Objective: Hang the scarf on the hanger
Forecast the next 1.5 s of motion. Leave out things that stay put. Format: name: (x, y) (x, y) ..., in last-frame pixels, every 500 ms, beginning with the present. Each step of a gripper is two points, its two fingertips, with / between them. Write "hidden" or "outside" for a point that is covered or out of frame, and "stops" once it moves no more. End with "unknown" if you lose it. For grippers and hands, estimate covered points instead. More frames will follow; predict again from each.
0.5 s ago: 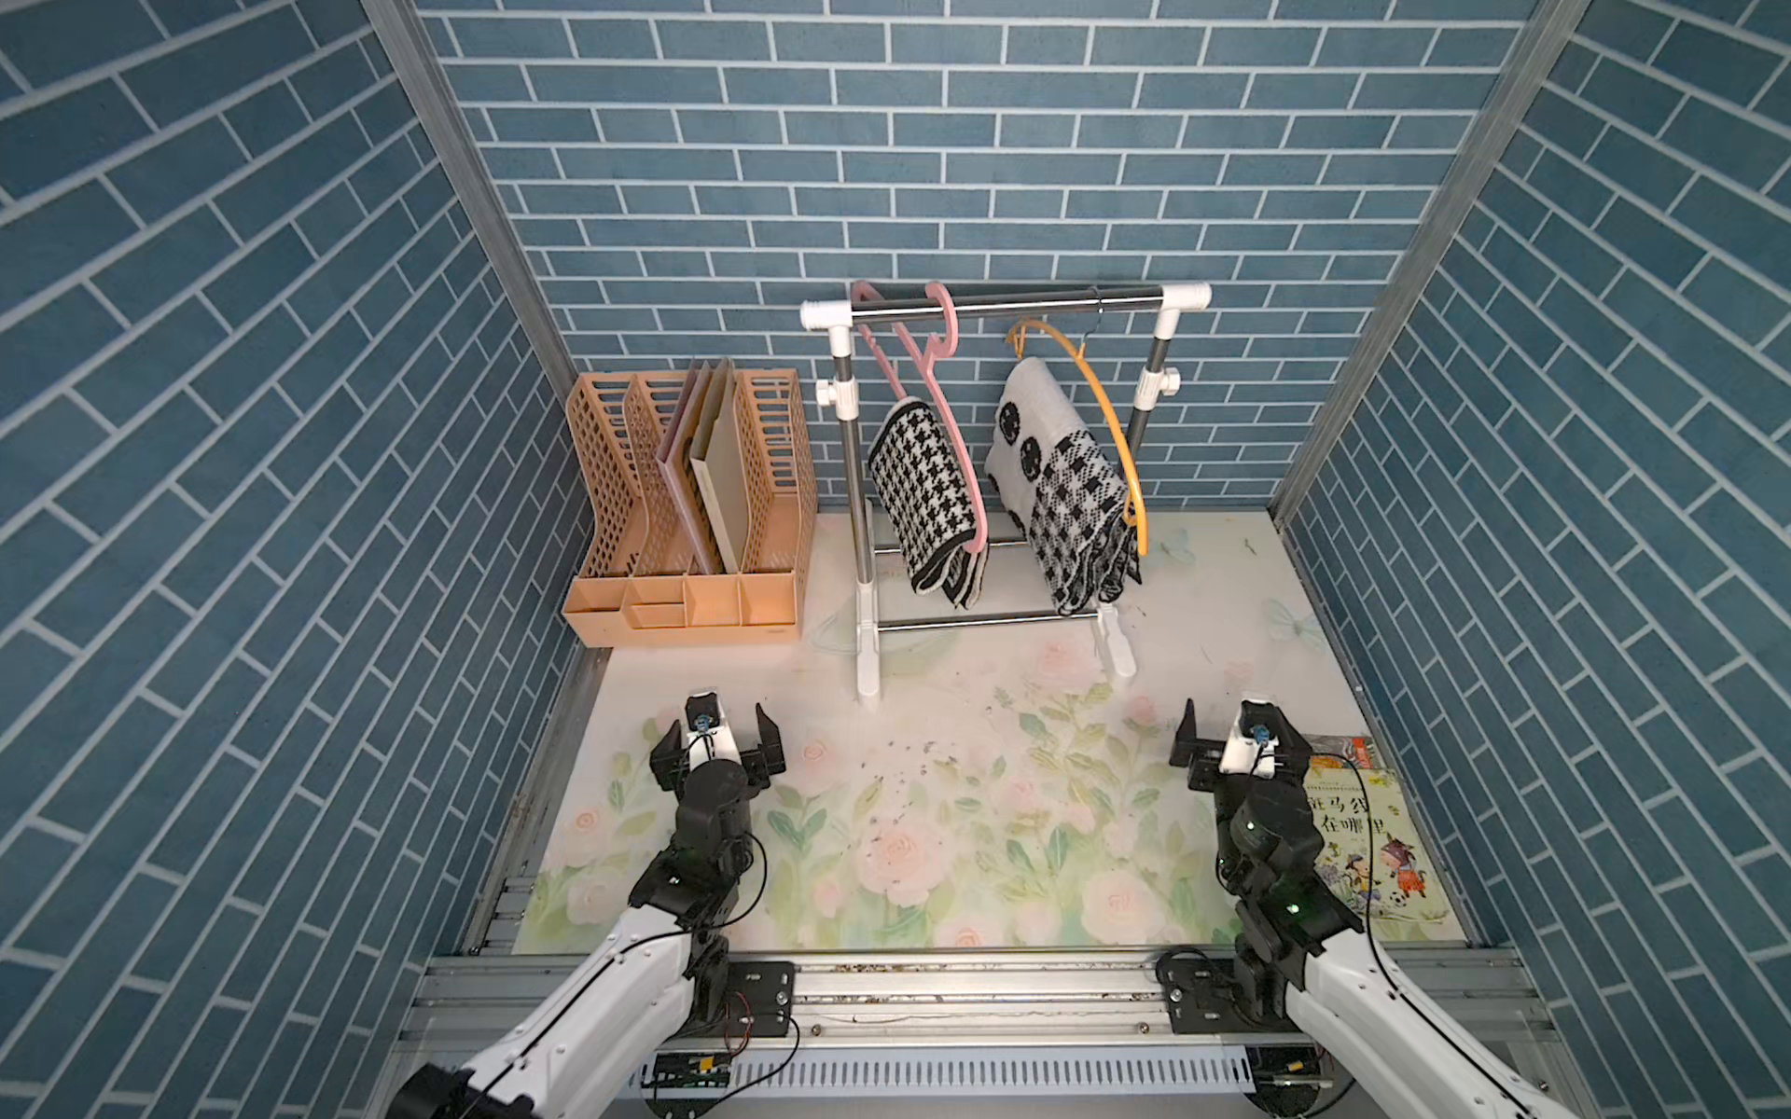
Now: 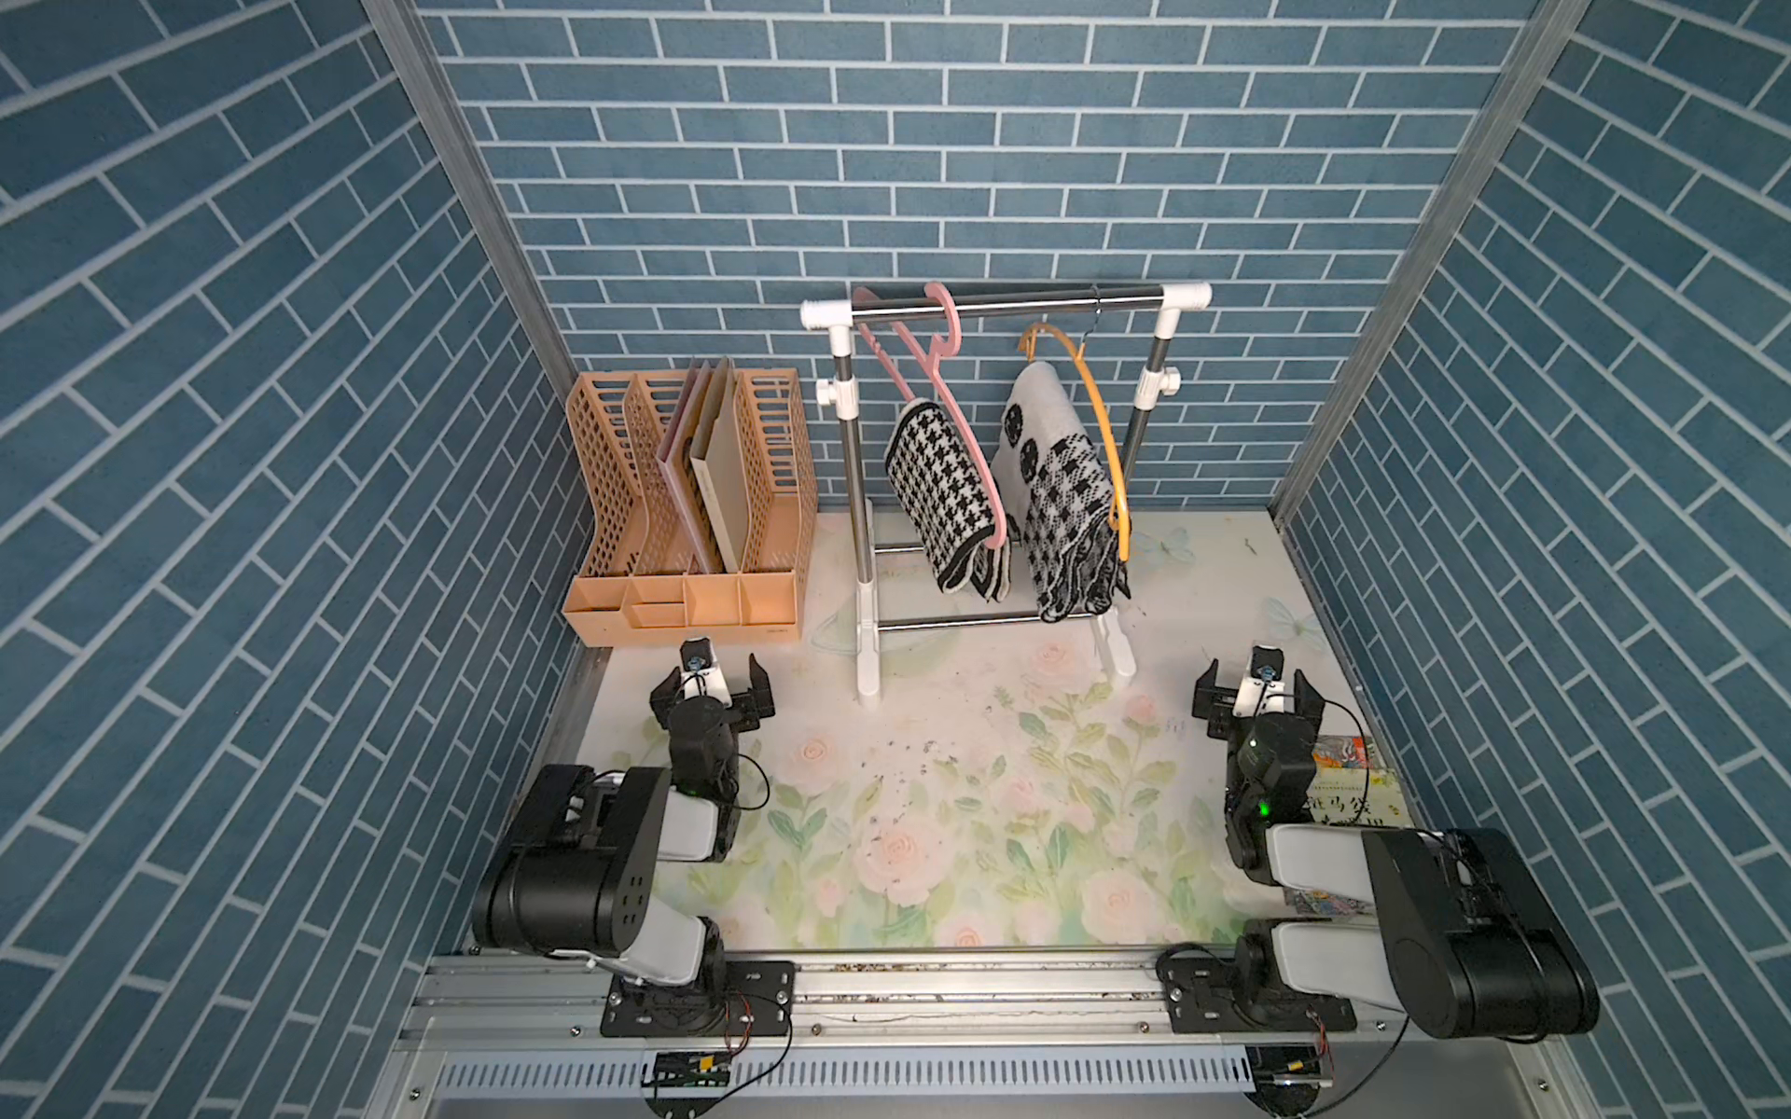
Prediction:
robot's right gripper: (1217, 664)/(1295, 675) (1228, 674)/(1307, 689) (1181, 640)/(1252, 640) (1177, 649)/(1247, 648)

